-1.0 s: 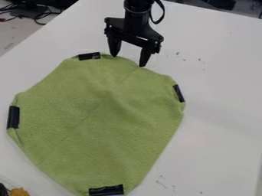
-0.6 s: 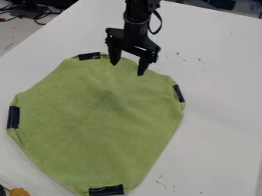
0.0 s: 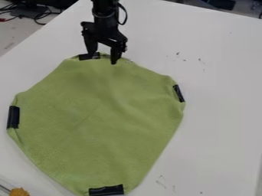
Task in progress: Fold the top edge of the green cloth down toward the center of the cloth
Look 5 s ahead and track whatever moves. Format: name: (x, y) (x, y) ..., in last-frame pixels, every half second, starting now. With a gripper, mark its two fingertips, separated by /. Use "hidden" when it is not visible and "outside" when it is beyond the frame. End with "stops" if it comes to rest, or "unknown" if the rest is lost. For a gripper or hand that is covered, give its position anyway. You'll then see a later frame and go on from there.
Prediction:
green cloth with black tape: (96, 120) (96, 120) (96, 120) (96, 120) (96, 117) (94, 115) (95, 119) (99, 135) (101, 137) (102, 137) (103, 137)
black robot gripper: (91, 56)/(113, 64) (87, 51)/(107, 60) (89, 51)/(106, 59) (94, 54)/(105, 60) (98, 52)/(102, 53) (95, 44)/(99, 46) (100, 56)/(105, 57) (107, 95)/(115, 96) (101, 98)/(127, 104) (100, 95)/(134, 104) (104, 85)/(141, 95)

